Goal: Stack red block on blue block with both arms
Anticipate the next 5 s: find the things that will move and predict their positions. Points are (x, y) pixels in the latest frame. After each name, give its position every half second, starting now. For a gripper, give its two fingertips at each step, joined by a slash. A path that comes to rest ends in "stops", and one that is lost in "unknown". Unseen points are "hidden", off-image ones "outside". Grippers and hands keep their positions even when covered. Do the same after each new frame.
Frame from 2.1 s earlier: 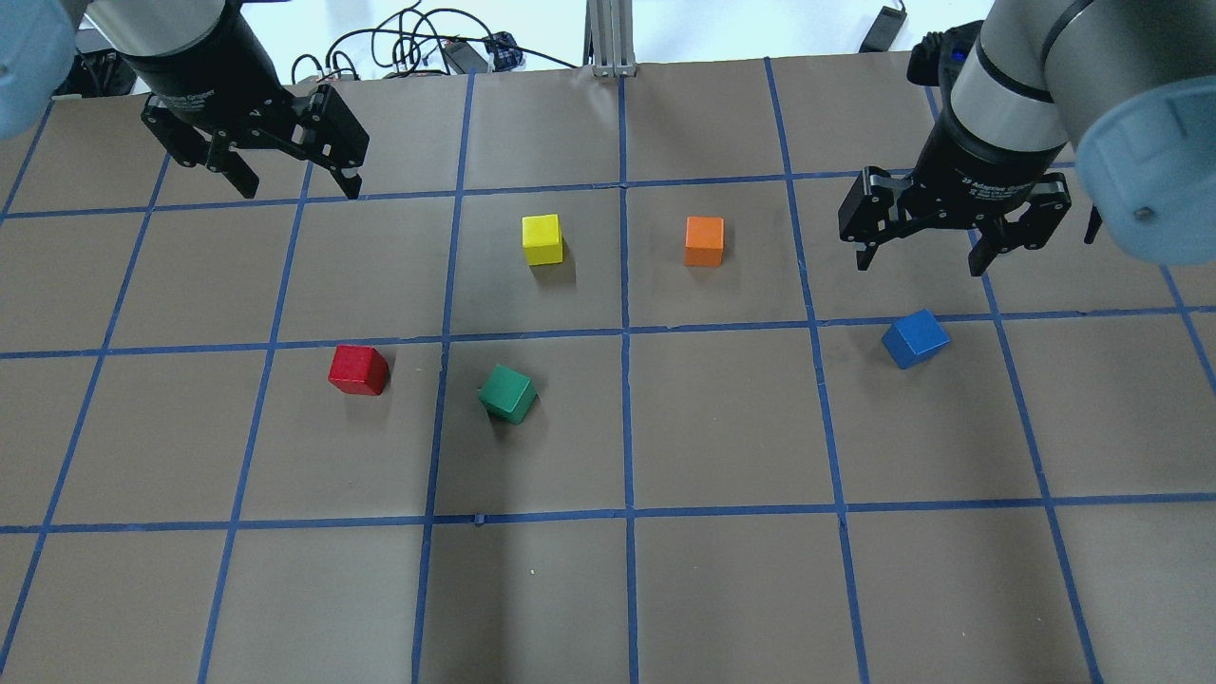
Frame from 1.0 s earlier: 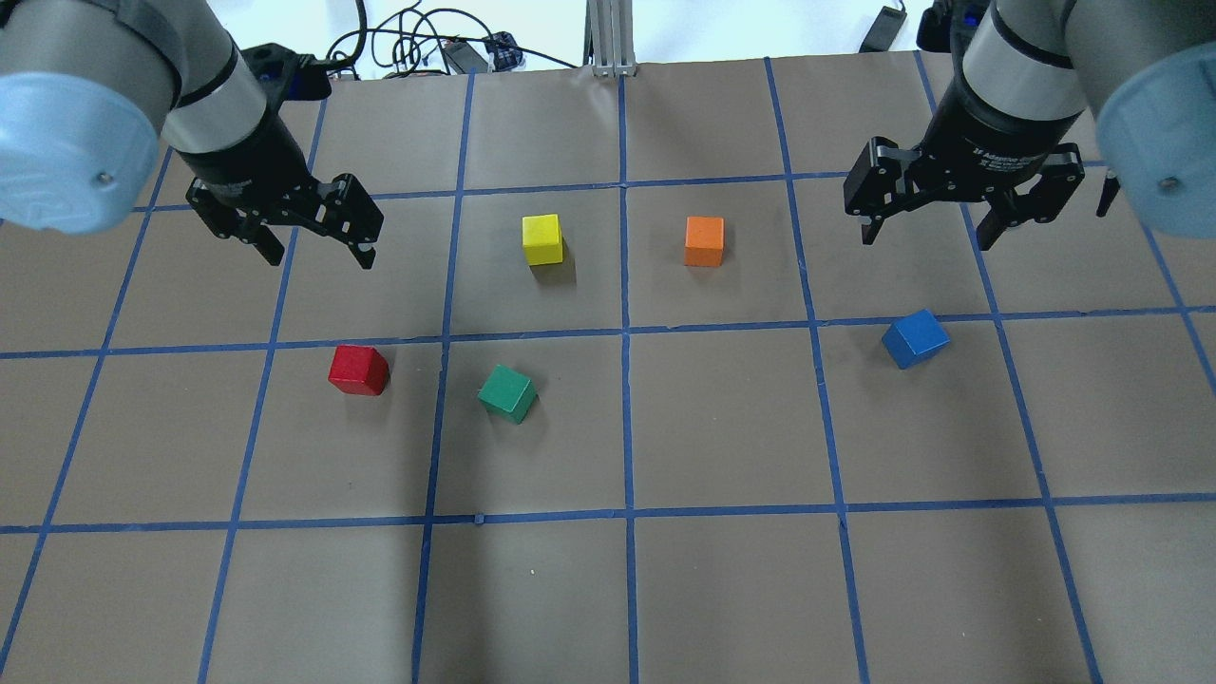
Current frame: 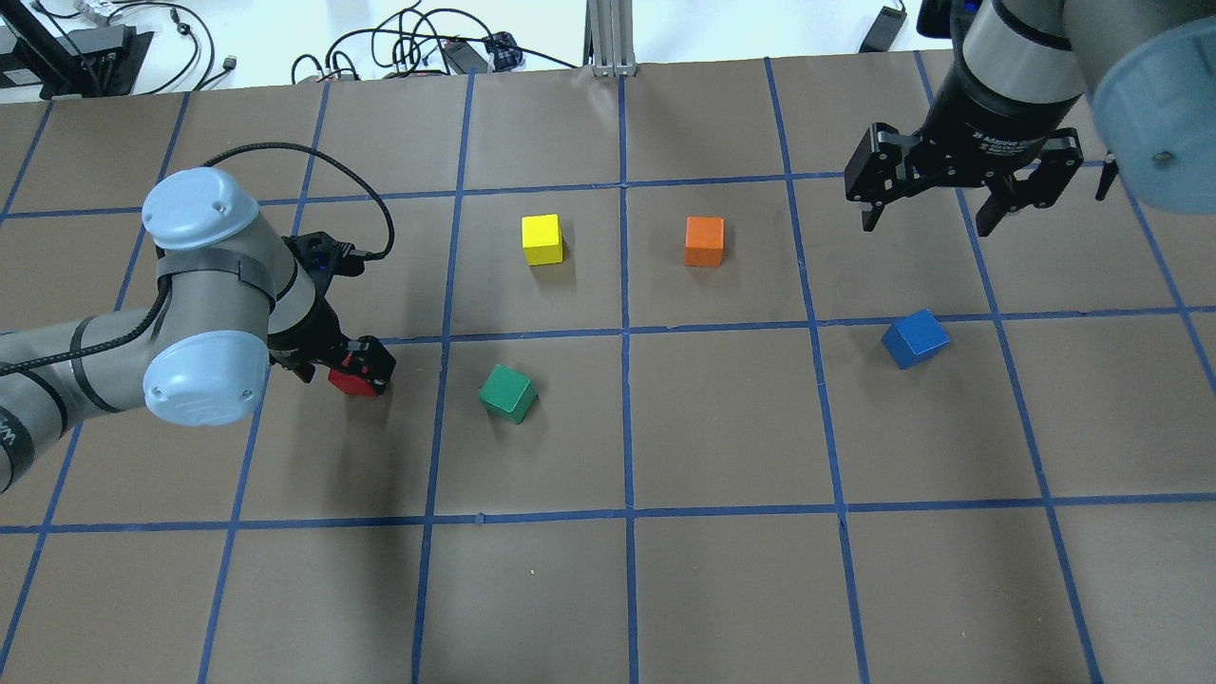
red block: (357, 371) (357, 371) (361, 370) (406, 334) (452, 299) (531, 277) (605, 304) (617, 319) stops
robot's left gripper: (313, 375)/(380, 385) (310, 377)/(375, 387) (320, 374)/(381, 383) (329, 353)/(366, 358) (367, 302)/(407, 305) (514, 285)/(556, 280) (588, 307)/(629, 302) (584, 317)/(634, 313) (536, 284)/(604, 279) (399, 245)/(472, 246) (319, 219)/(406, 222)
robot's right gripper: (871, 222)/(975, 227) (871, 224)/(976, 228) (870, 228)/(974, 233) (869, 228)/(973, 234) (871, 229)/(976, 234) (871, 229)/(976, 234) (870, 229)/(975, 235) (869, 230)/(975, 235) (868, 230)/(973, 235) (853, 230)/(957, 234) (805, 236)/(907, 243)

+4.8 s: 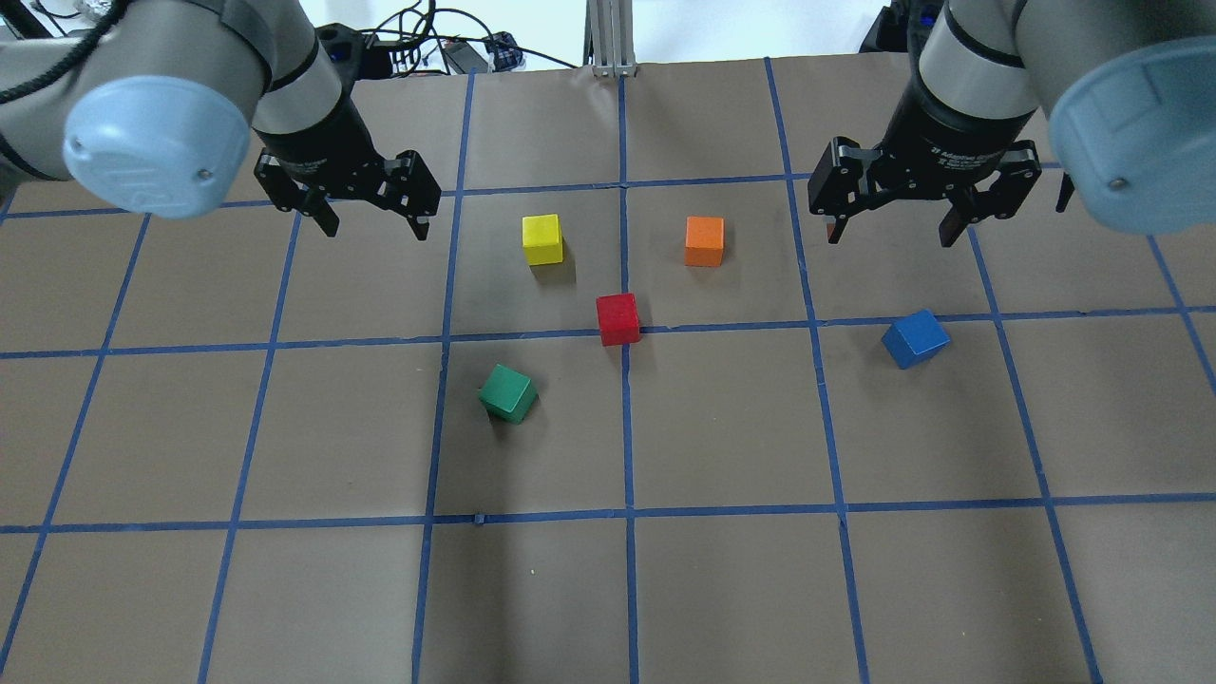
red block: (617, 319) (617, 319) (617, 319) (617, 319) (617, 319) (617, 319) (617, 319) (617, 319) (617, 317) (615, 311) (655, 308)
robot's left gripper: (338, 230)/(421, 232) (311, 220)/(400, 223) (312, 222)/(401, 225) (313, 222)/(401, 225) (312, 220)/(401, 223) stops
robot's right gripper: (834, 234)/(937, 238) (747, 240)/(844, 247) (683, 242)/(771, 249) (639, 253)/(722, 259) (609, 265)/(686, 267) (588, 272)/(660, 272) (586, 278)/(656, 278) (591, 298)/(658, 298) (591, 307)/(656, 306) (591, 310)/(629, 310) (619, 282)/(660, 284)

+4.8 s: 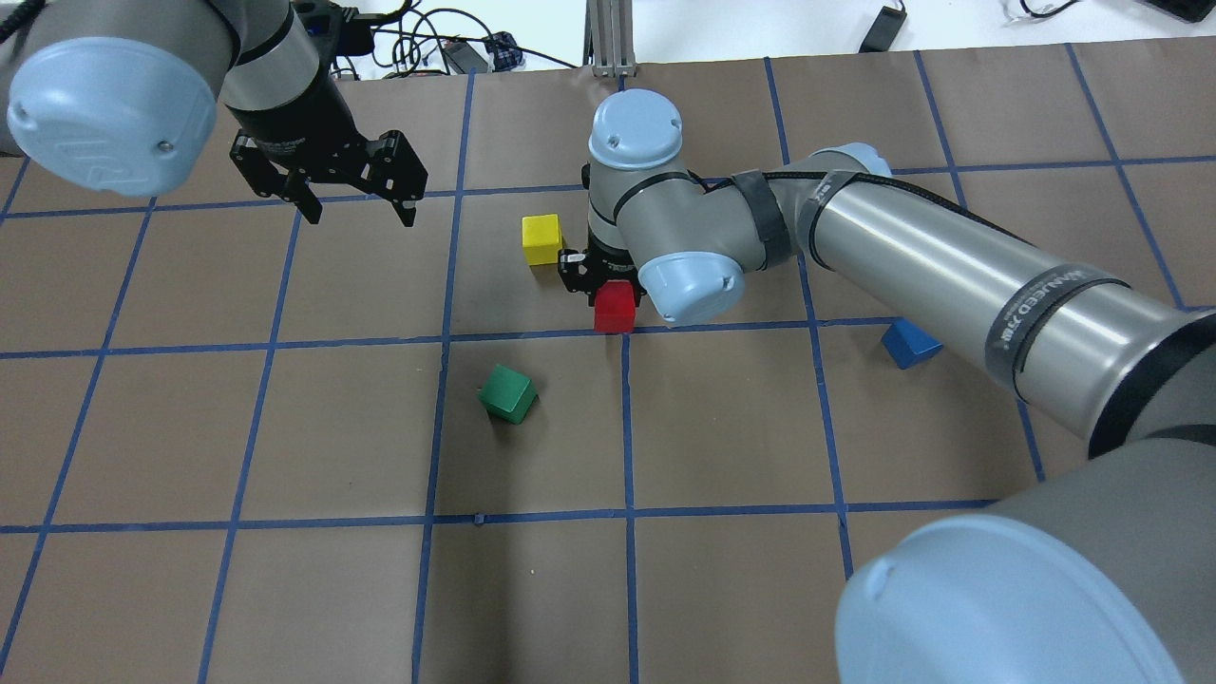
red block: (614, 308) (721, 310) (828, 311) (873, 312) (902, 313) (929, 314) stops
robot's right gripper: (598, 298)/(637, 299) (681, 266)/(725, 271) (797, 294)/(842, 294) (894, 311)/(936, 303) (910, 308)/(948, 297) (906, 306)/(944, 293) (906, 309)/(943, 296) (906, 309)/(943, 296) (906, 309)/(943, 295) (902, 314)/(952, 297) (922, 312)/(979, 291)

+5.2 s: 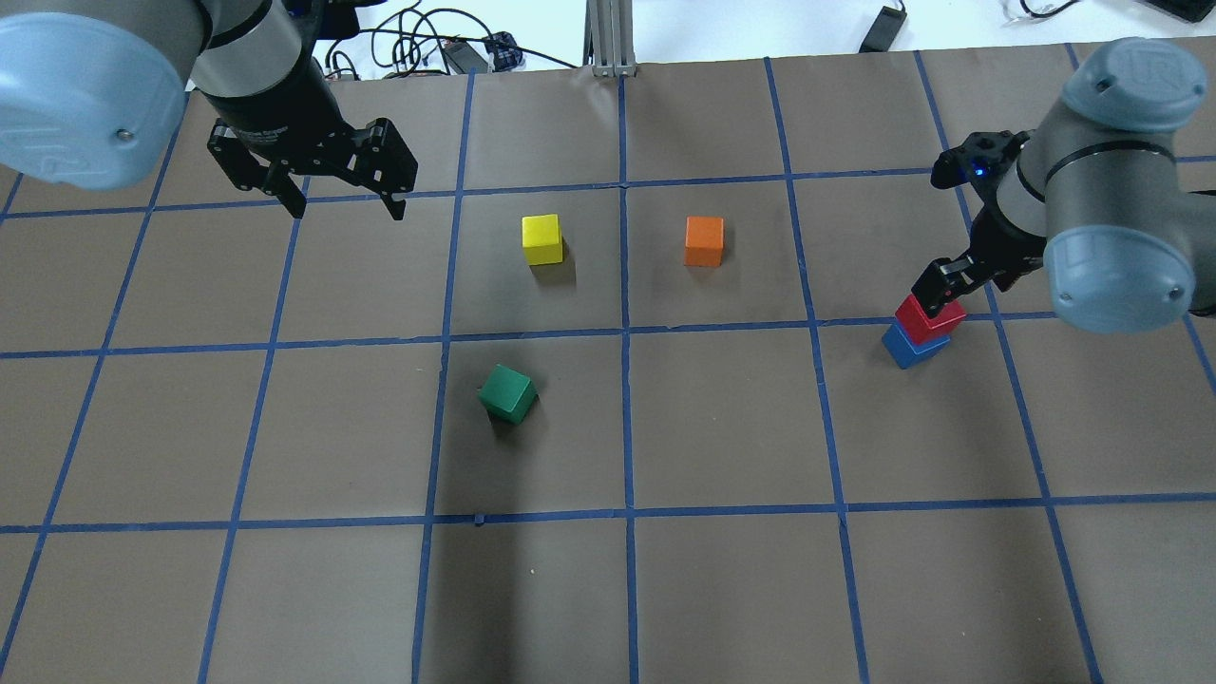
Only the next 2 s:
robot's right gripper: (930, 308)/(997, 284) (962, 298)/(1046, 279) (945, 287)/(1045, 280) (876, 278)/(980, 278) (854, 277)/(958, 279)

